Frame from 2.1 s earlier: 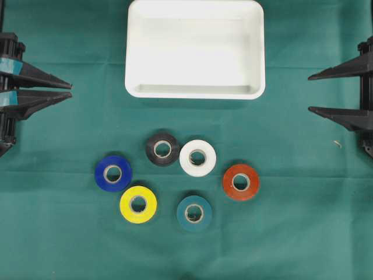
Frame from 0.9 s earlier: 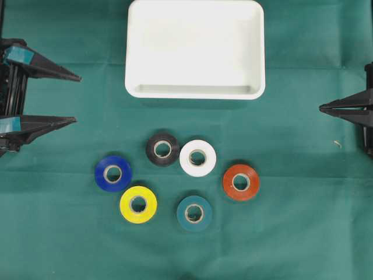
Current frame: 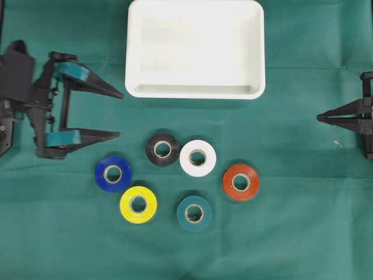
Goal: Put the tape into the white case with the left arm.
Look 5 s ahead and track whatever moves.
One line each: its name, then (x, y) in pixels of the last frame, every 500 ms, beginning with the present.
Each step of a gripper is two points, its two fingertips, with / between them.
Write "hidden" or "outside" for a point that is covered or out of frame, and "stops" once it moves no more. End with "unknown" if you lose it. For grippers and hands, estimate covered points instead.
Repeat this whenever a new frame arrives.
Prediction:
robot's left gripper: (122, 92)/(117, 141) (140, 101)/(135, 148) (142, 100)/(137, 147) (142, 101)/(137, 148) (159, 117)/(153, 161) (167, 120)/(162, 164) (181, 131)/(175, 173) (198, 132)/(195, 172) (206, 132)/(203, 170) (203, 120)/(201, 157) (202, 130)/(200, 157)

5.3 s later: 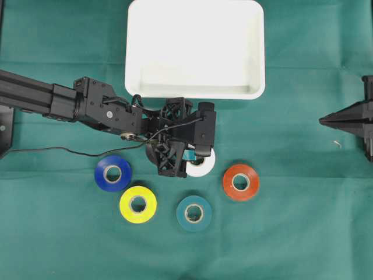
white tape roll: (197, 158) (194, 155) (208, 126) (232, 92) (239, 78) (228, 69) (225, 66) stops
robot's left gripper: (201, 141)/(201, 152) (198, 134)/(197, 146) (210, 108)/(209, 120) (236, 69)/(236, 81) (243, 58)/(243, 69) (232, 45)/(232, 81) (220, 82)/(215, 121) (189, 103)/(183, 145) (150, 123)/(142, 165) (116, 130)/(105, 171) (117, 131)/(106, 172)

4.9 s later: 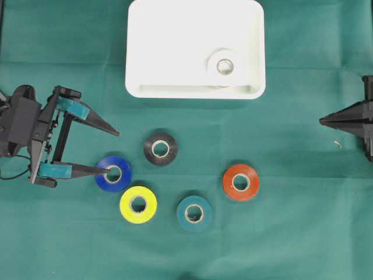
blue tape roll: (113, 173) (113, 173) (113, 173) (113, 173) (114, 175) (118, 176) (122, 176) (132, 140) (144, 98) (154, 66) (157, 66)
robot's left gripper: (117, 130)/(106, 172) (113, 140)/(103, 177) (118, 146)/(110, 180) (121, 148)/(113, 182) (125, 150)/(118, 183) (124, 160)/(122, 171) (128, 159)/(125, 170) (135, 128)/(134, 140) (145, 79)/(146, 90) (153, 48)/(155, 59) (153, 44)/(157, 61)

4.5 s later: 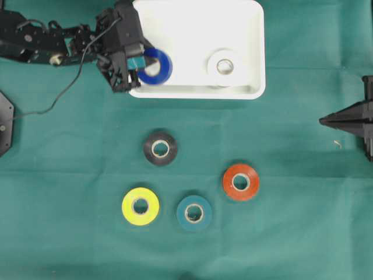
robot's left gripper: (153, 49)/(155, 59) (154, 45)/(157, 61) (142, 37)/(150, 72) (131, 62)/(134, 102) (107, 74)/(107, 117) (79, 82)/(77, 126) (74, 84)/(71, 128) (87, 88)/(84, 131) (120, 96)/(117, 137) (147, 103)/(144, 143) (176, 107)/(173, 146)

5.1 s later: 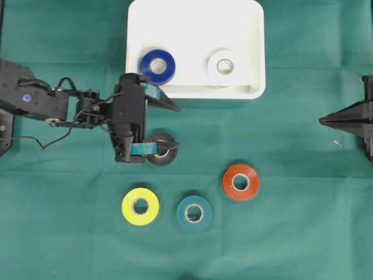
red tape roll: (241, 182) (241, 182) (241, 182) (241, 182) (241, 182) (241, 182) (241, 182) (240, 183) (235, 185) (231, 188) (222, 164)
robot's left gripper: (179, 107)/(177, 147) (200, 109)/(198, 148) (214, 109)/(212, 149) (226, 115)/(225, 153) (238, 128)/(235, 166) (242, 140)/(238, 177) (246, 147)/(241, 183) (246, 154)/(242, 185) (243, 165)/(241, 175) (236, 169)/(234, 181) (226, 158)/(224, 170)

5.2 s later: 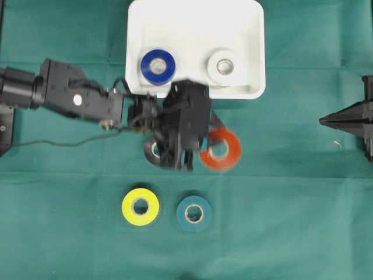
red tape roll: (220, 149) (210, 86) (203, 77) (198, 72) (194, 72) stops
robot's left gripper: (223, 130)/(222, 142) (211, 66)/(212, 77) (202, 57)/(202, 67) (198, 54)/(199, 63) (201, 49)/(204, 82) (197, 88)/(193, 125) (175, 130)/(165, 171) (169, 133)/(159, 173) (161, 155)/(149, 194) (156, 172)/(141, 208) (162, 169)/(149, 203)

